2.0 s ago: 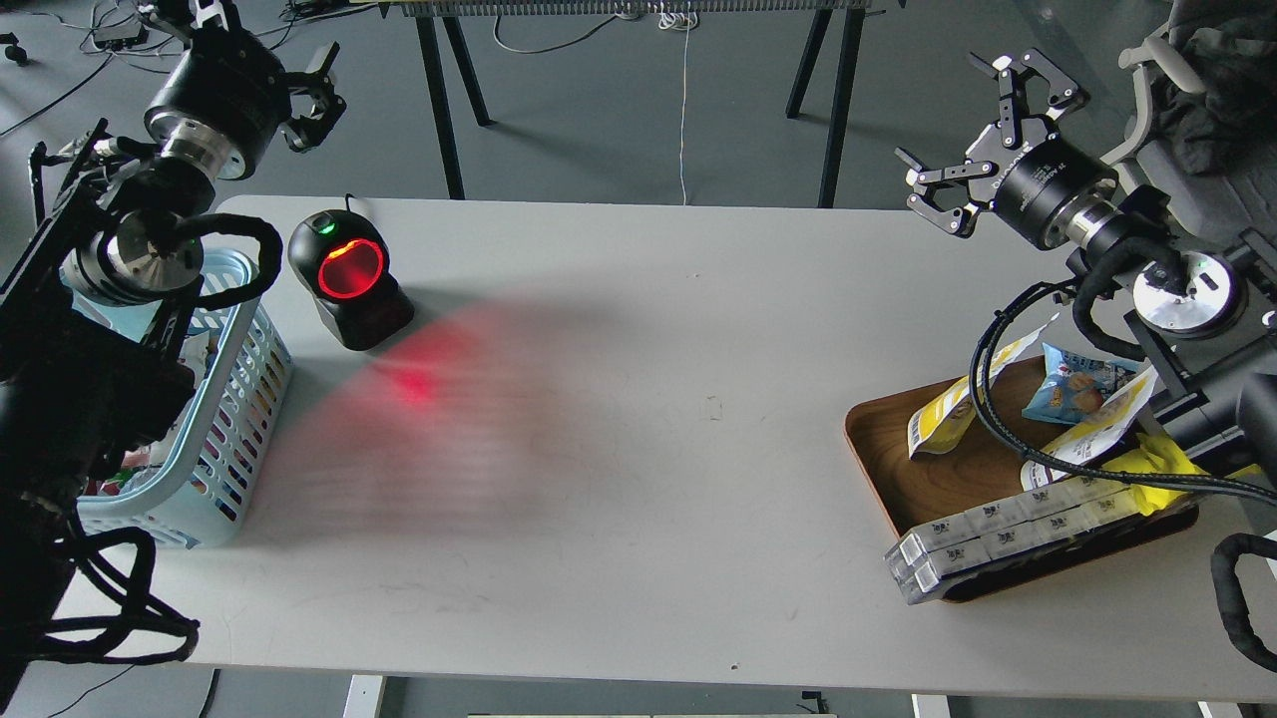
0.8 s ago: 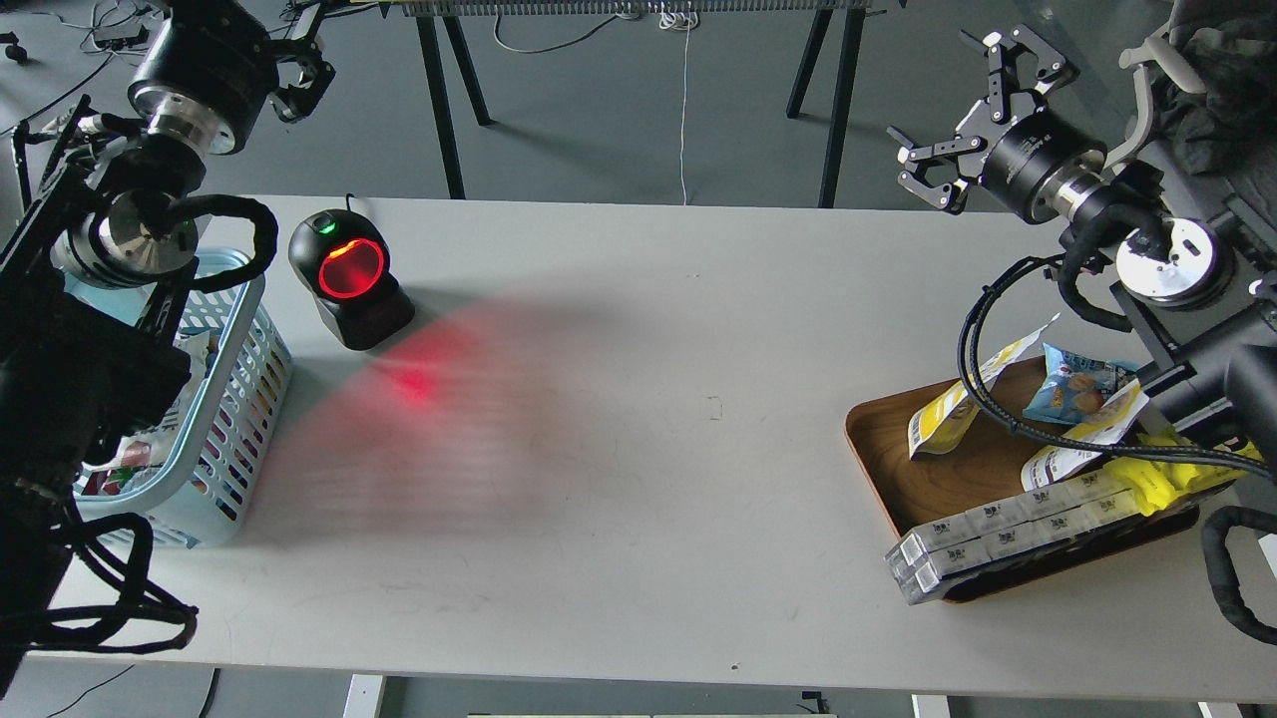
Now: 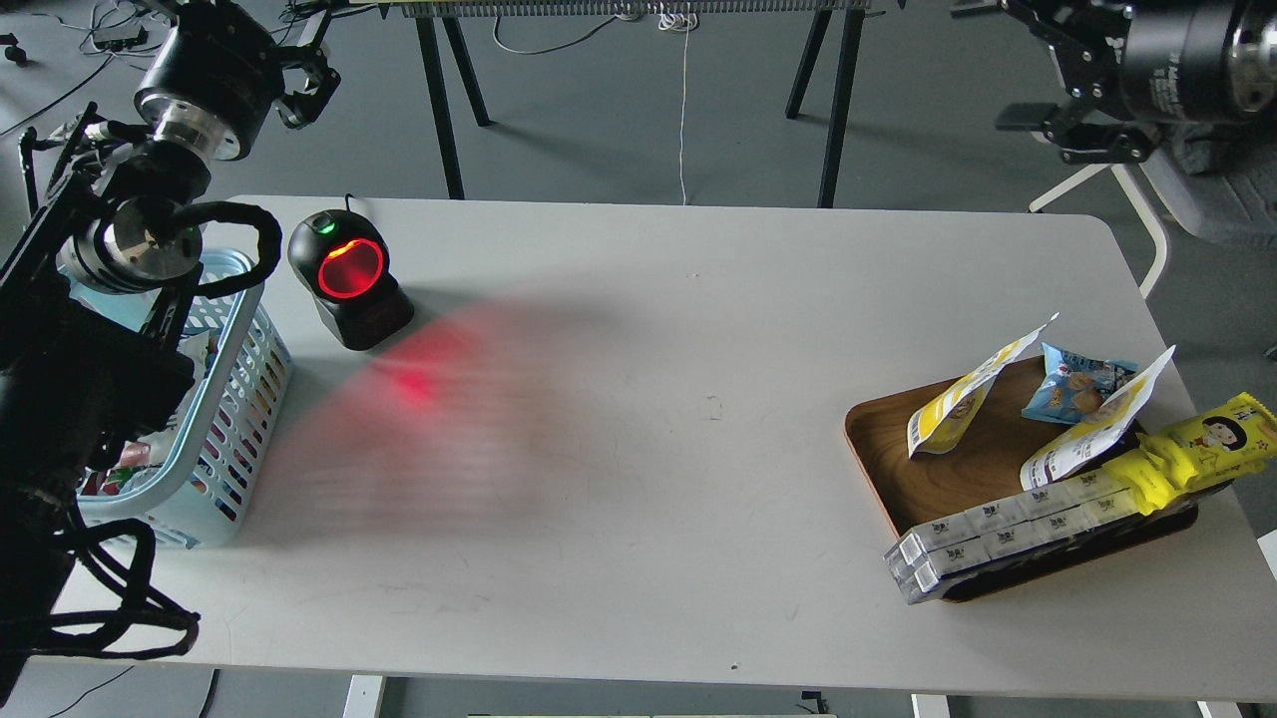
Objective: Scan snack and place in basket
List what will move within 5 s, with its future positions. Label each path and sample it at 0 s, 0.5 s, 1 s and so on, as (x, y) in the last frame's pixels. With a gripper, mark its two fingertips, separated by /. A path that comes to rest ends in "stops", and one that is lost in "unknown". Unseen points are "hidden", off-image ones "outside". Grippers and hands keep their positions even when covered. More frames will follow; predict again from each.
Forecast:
yellow and white snack pouch: (968, 393) (968, 393) (968, 393) (968, 393) (966, 399) (961, 377) (947, 193) (848, 105) (691, 235) (622, 305) (626, 316)
robot's right gripper: (962, 17)/(1002, 119) (1084, 211)/(1141, 297) (1030, 267)/(1083, 346) (1015, 324)/(1049, 370) (1013, 370)/(1013, 370) (1004, 351)/(1004, 351) (1020, 141)/(1020, 142) (887, 23)/(887, 23) (678, 198)/(678, 198) (633, 279)/(633, 279) (643, 276)/(647, 284)

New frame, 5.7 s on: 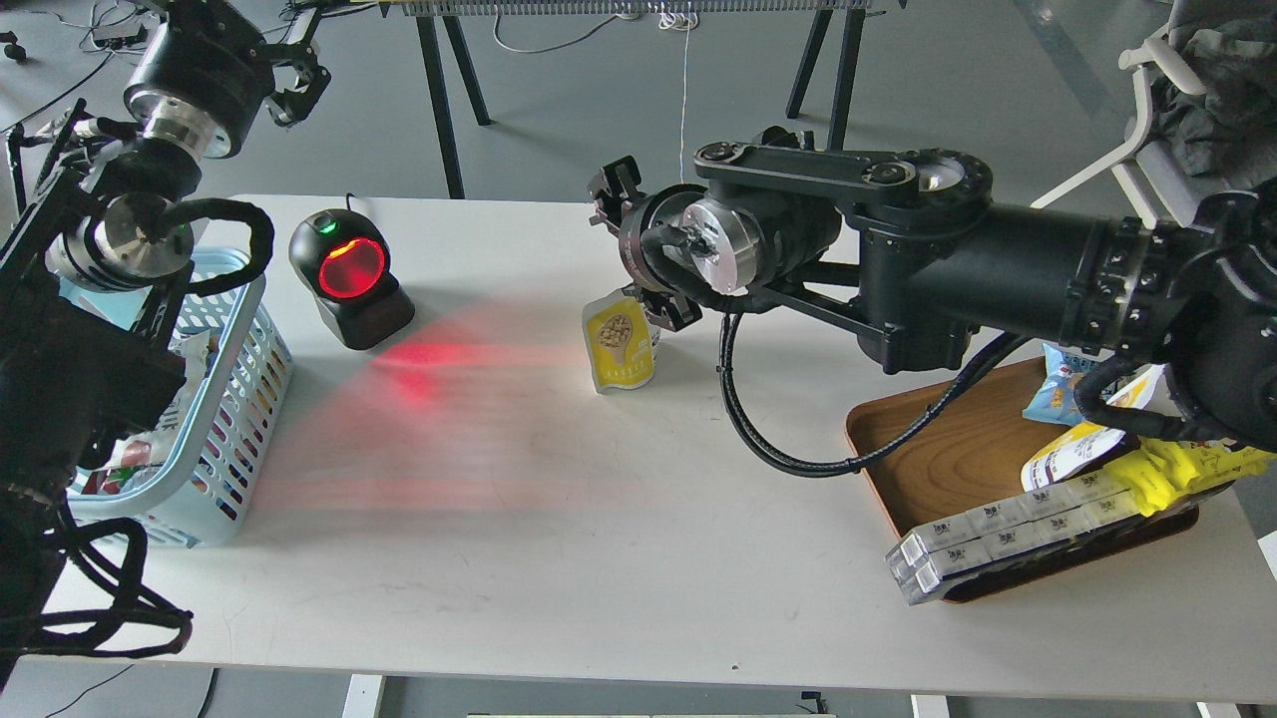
yellow and white snack pouch: (632, 331) (635, 331) (635, 331) (635, 331) (635, 331) (635, 331) (635, 331) (635, 331) (635, 331) (638, 332) (623, 286)
robot's left gripper: outside/(327, 31) outside/(325, 31) outside outside outside (611, 233)/(539, 158) (722, 300)/(663, 225) (704, 299)/(644, 239) (664, 282)/(652, 271) (650, 292)/(650, 292) (631, 246)/(631, 246)
robot's right gripper: (601, 209)/(640, 293) (629, 120)/(662, 217) outside/(840, 79) outside/(1009, 58) (1103, 48)/(1035, 140) (1138, 29)/(1056, 118) (1134, 32)/(1052, 119) (1134, 46)/(1052, 131) stops

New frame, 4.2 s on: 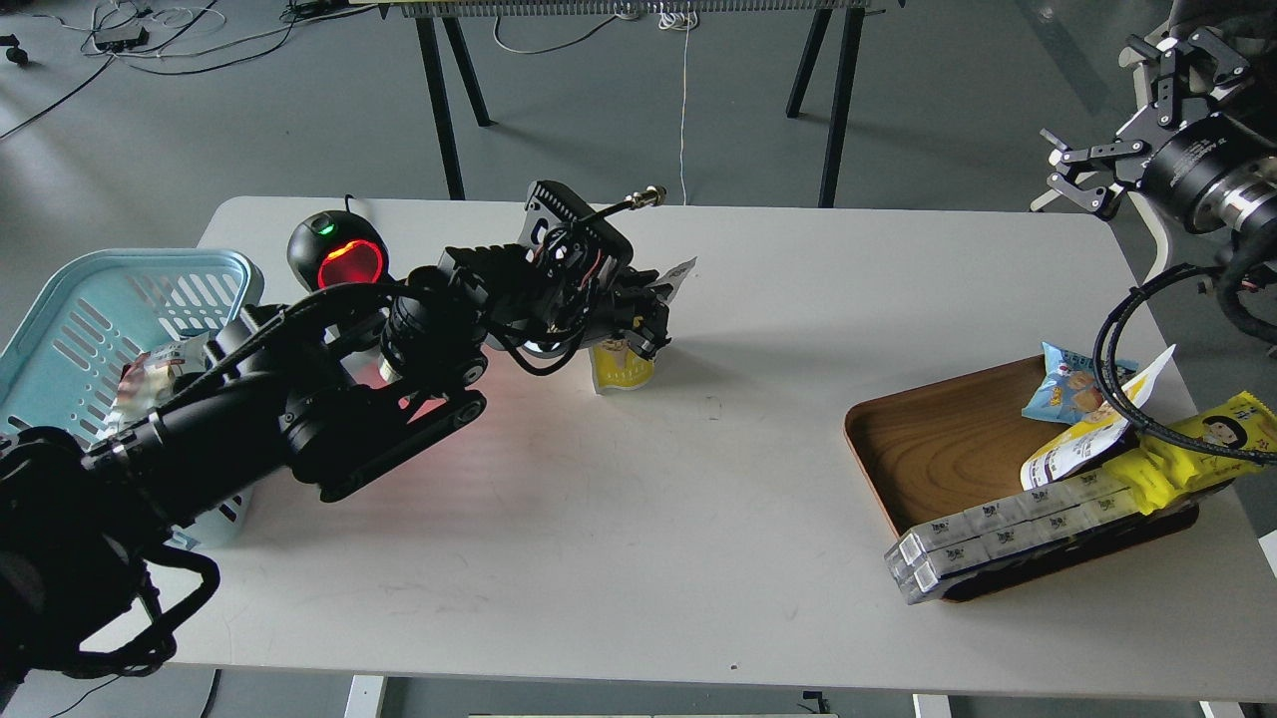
yellow and white snack pouch: (635, 331) (641, 333) (607, 242) (522, 241) (459, 249) (444, 279) (431, 295) (427, 296) (431, 284) (388, 221) (189, 136)
robot's left gripper: (651, 285)/(650, 284) (651, 289)/(651, 289) (614, 194)/(614, 194) (481, 136)/(481, 136) (433, 184)/(433, 184) (419, 225)/(419, 225) (412, 240)/(412, 240) (413, 243)/(413, 243) (428, 226)/(428, 225) (384, 149)/(383, 148) (115, 15)/(114, 14)

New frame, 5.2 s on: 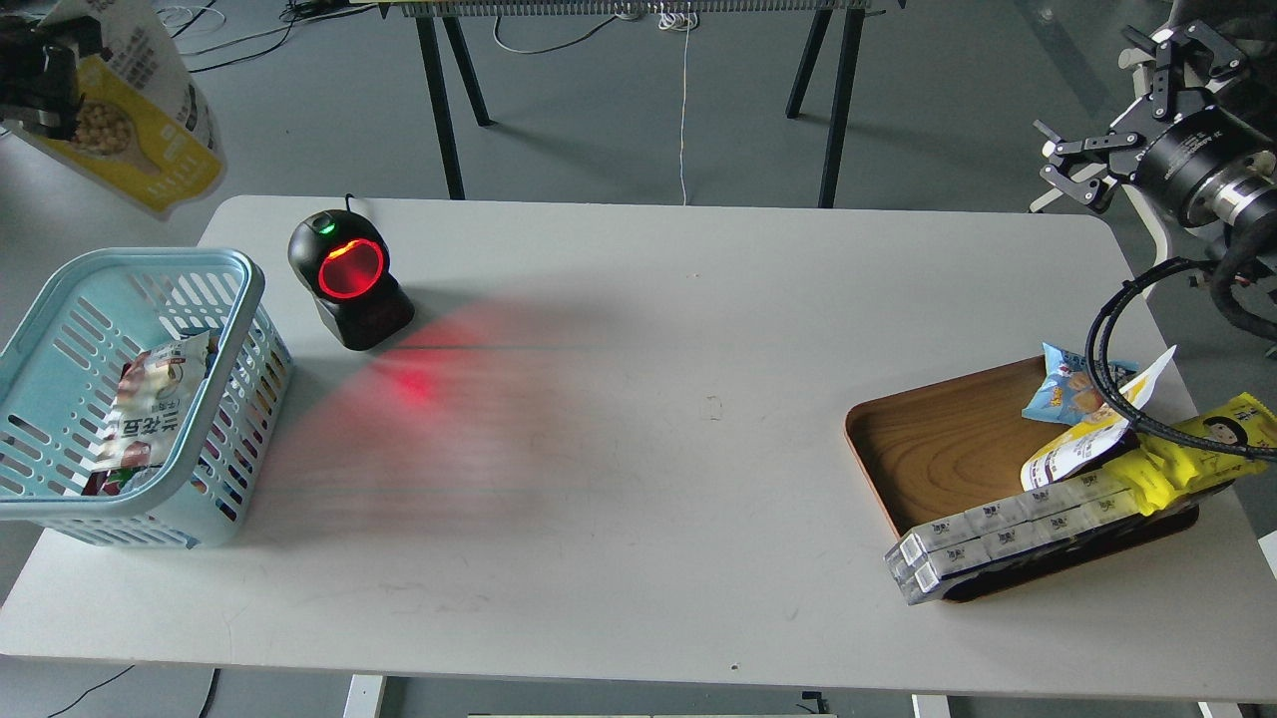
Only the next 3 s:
yellow and white snack pouch: (120, 106) (87, 235) (100, 355) (106, 396) (143, 407) (170, 413) (170, 413)
robot's left gripper: (53, 30)/(52, 29) (29, 175)/(28, 175) (63, 308)/(62, 308) (83, 351)/(52, 342) (82, 238)/outside outside outside
robot's right gripper: (1123, 38)/(1041, 123) (1123, 43)/(1041, 127) (1123, 55)/(1042, 138) (1120, 66)/(1040, 148) (1118, 68)/(1039, 150) (1125, 60)/(1043, 142) (1126, 47)/(1042, 130)

